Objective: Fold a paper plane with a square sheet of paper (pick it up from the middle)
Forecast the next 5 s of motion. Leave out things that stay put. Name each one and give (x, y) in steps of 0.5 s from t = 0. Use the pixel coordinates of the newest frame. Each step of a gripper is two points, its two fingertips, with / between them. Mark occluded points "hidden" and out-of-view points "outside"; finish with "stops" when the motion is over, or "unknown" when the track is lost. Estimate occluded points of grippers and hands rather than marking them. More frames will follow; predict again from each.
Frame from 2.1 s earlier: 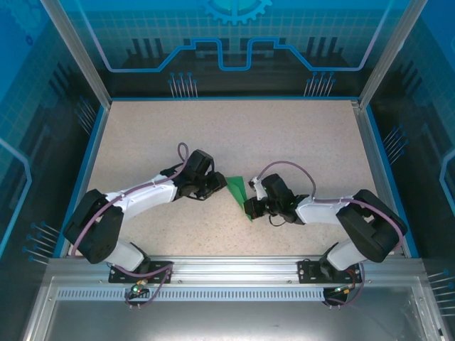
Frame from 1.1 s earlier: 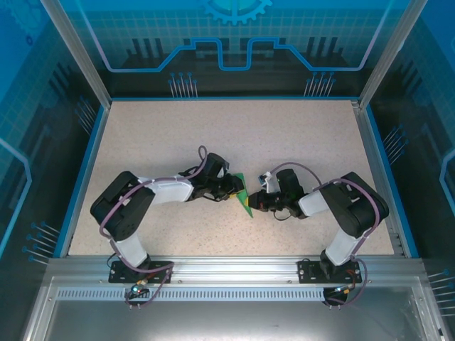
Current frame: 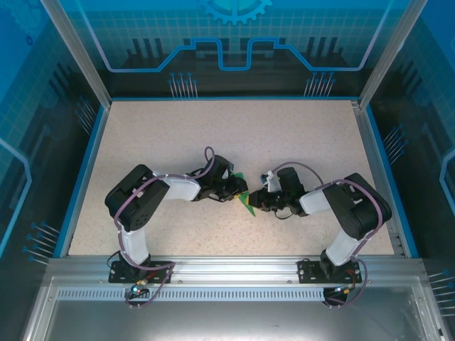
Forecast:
robot's right gripper: (246, 202)/(248, 203) (246, 203)/(250, 204) (249, 204)/(250, 204) (250, 203)/(250, 203) (249, 203)/(250, 203) (251, 203)/(253, 204) (252, 204)/(253, 204) (253, 206)/(255, 206) (257, 209)/(258, 209) (247, 203)/(249, 203) (245, 204)/(247, 205)

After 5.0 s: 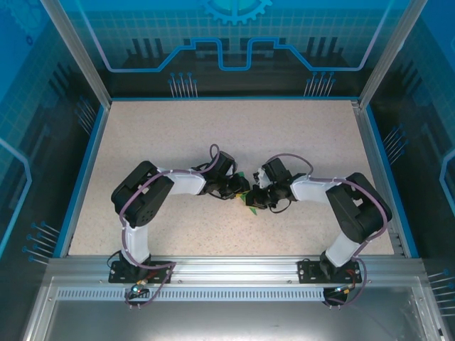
robot's right gripper: (246, 204)/(247, 205) (249, 205)/(250, 205) (250, 210)/(251, 211) (253, 214)/(254, 214) (253, 213)/(254, 214) (246, 202)/(248, 202) (249, 204)/(250, 204) (249, 201)/(249, 201) (246, 205)/(246, 205) (249, 209)/(249, 209) (253, 214)/(253, 214)

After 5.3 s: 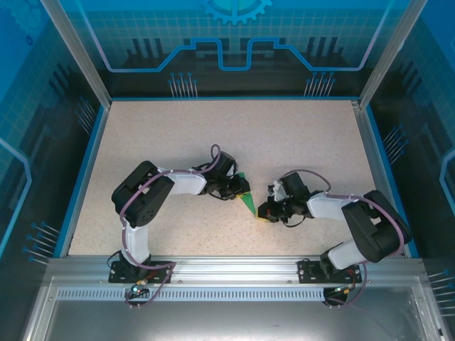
robot's left gripper: (244, 194)/(248, 191) (244, 194)/(248, 191) (243, 193)/(249, 190) (244, 190)/(250, 187) (241, 191)/(246, 188) (234, 184)/(238, 182) (229, 179)/(233, 176) (219, 174)/(225, 170) (239, 176)/(245, 173) (242, 187)/(247, 185) (241, 187)/(246, 185)
robot's right gripper: (257, 216)/(257, 216) (247, 201)/(247, 202) (249, 205)/(249, 205) (249, 205)/(249, 205) (249, 205)/(249, 205) (249, 205)/(249, 205) (249, 205)/(249, 205) (249, 205)/(249, 205) (248, 205)/(248, 205) (249, 205)/(249, 205) (245, 202)/(245, 202)

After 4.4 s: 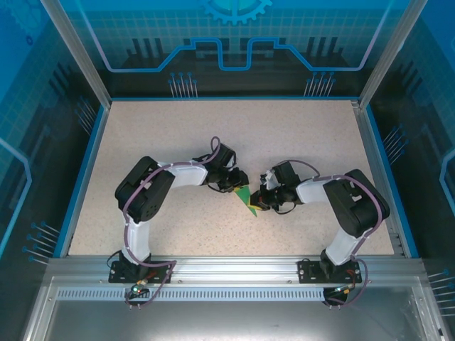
robot's left gripper: (242, 187)/(247, 185) (241, 187)/(246, 185) (241, 187)/(246, 185) (241, 187)/(246, 185) (242, 188)/(246, 185) (242, 188)/(247, 185) (242, 185)/(248, 182) (244, 181)/(251, 178) (242, 186)/(248, 183) (238, 183)/(243, 180) (231, 180)/(236, 177)
robot's right gripper: (249, 205)/(249, 205) (245, 201)/(245, 201) (249, 206)/(249, 206) (252, 212)/(252, 212) (257, 216)/(257, 216) (250, 202)/(251, 202) (251, 206)/(251, 206) stops

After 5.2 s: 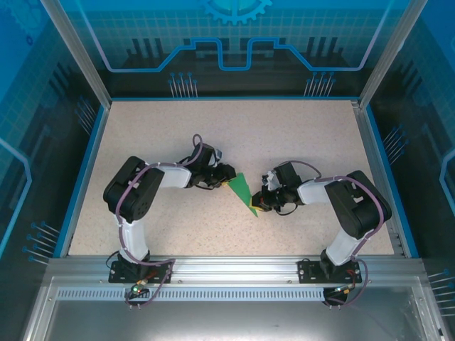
robot's left gripper: (229, 179)/(235, 176) (221, 176)/(227, 173) (217, 166)/(224, 162) (220, 181)/(229, 177) (223, 182)/(233, 177) (233, 188)/(248, 185) (228, 189)/(246, 186) (234, 188)/(249, 186) (230, 194)/(235, 193) (229, 193)/(229, 192) (229, 192)/(230, 192)
robot's right gripper: (251, 206)/(251, 206) (251, 206)/(251, 206) (251, 207)/(251, 207) (253, 189)/(256, 190) (262, 189)/(266, 191) (275, 192)/(279, 195) (272, 197)/(276, 199) (270, 197)/(274, 200) (261, 199)/(266, 201) (250, 196)/(257, 198) (242, 198)/(249, 200)

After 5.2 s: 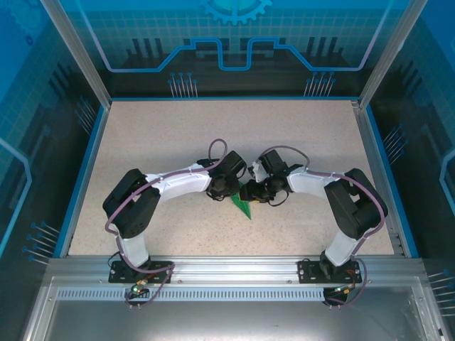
green folded paper plane: (238, 193) (238, 193) (238, 193) (239, 192) (240, 187) (241, 181) (242, 178) stops
robot's left gripper: (229, 192)/(230, 192) (229, 191)/(230, 191) (229, 192)/(230, 191) (228, 192)/(231, 191) (222, 189)/(229, 187) (199, 193)/(207, 189) stops
robot's right gripper: (240, 199)/(247, 200) (239, 201)/(246, 200) (241, 203)/(247, 203) (240, 202)/(243, 202) (243, 199)/(244, 198) (247, 184)/(248, 184) (244, 189)/(248, 189) (243, 189)/(248, 189) (242, 189)/(248, 189) (241, 188)/(249, 188) (242, 176)/(256, 176)

